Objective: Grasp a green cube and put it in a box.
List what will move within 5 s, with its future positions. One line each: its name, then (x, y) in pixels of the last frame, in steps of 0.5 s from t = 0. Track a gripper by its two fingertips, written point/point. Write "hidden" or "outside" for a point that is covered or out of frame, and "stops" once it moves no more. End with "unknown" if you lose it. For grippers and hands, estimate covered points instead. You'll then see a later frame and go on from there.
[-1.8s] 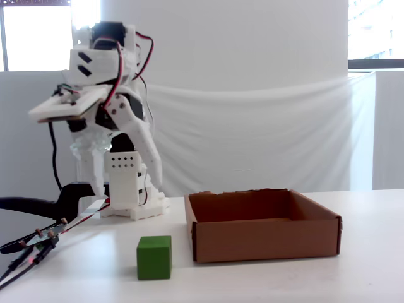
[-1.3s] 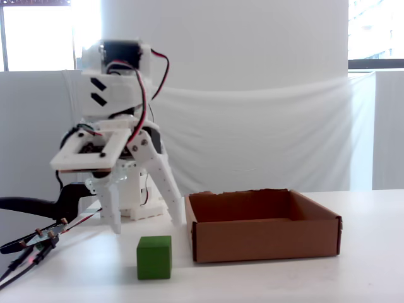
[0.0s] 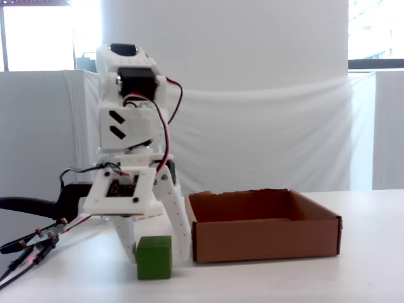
green cube: (155, 258) (152, 258) (150, 254) (174, 207) (208, 196) (238, 217) (245, 222) stops
white robot gripper: (134, 263)/(186, 260) (135, 266)/(176, 266) (134, 265)/(173, 264) (158, 219)/(195, 216) (193, 204)/(225, 198) (223, 216)/(251, 209) (230, 224)/(258, 216) (222, 202)/(256, 195) (171, 172)/(211, 162) (120, 172)/(161, 162) (85, 216)/(117, 213)

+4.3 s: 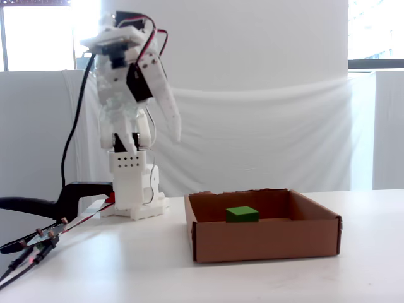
white robot gripper: (134, 155)/(178, 141) (99, 198)/(135, 192) (88, 218)/(117, 215) (92, 221)/(117, 219) (96, 224)/(117, 223) (113, 222)/(134, 220) (132, 218)/(156, 216) (144, 217)/(171, 213) (143, 218)/(174, 212) stops

